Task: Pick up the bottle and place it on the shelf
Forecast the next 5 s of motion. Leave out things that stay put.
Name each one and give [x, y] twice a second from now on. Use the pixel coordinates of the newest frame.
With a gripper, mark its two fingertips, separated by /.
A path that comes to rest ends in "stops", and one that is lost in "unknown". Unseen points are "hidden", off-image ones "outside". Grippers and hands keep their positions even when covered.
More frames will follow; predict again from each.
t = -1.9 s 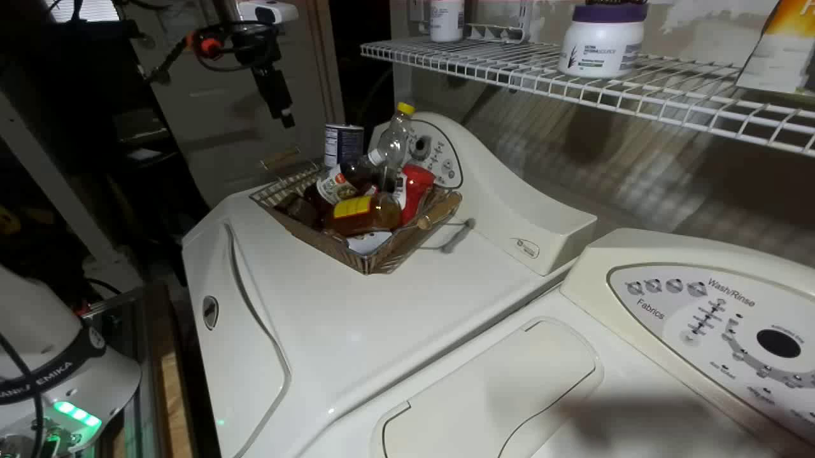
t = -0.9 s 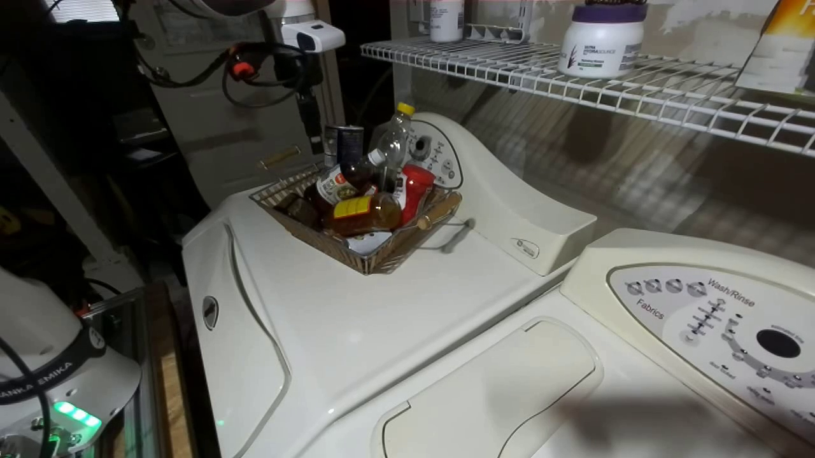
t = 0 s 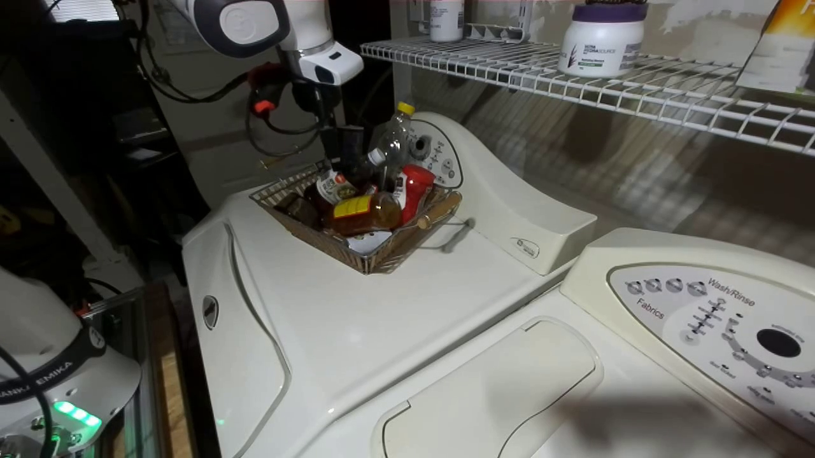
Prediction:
dark bottle with white cap: [339, 183] [339, 183] [339, 183] [339, 183] [339, 183] [340, 183] [340, 162] [340, 139] [340, 99] [344, 51] [372, 14]
gripper: [338, 169]/[333, 146] [347, 178]/[340, 154] [356, 180]/[348, 155] [357, 180]/[349, 155] [357, 179]/[352, 163] [357, 179]/[353, 165] [360, 160]/[353, 147] [353, 129]/[345, 116] [351, 86]/[341, 75] [350, 26]/[336, 20] outside

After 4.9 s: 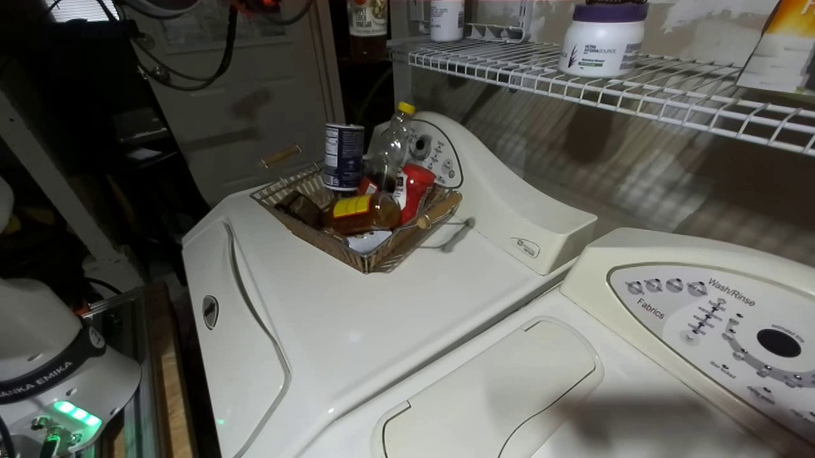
dark bottle with white cap: [367, 15] [404, 5] [415, 3] [423, 3] [427, 5] [430, 7] stops

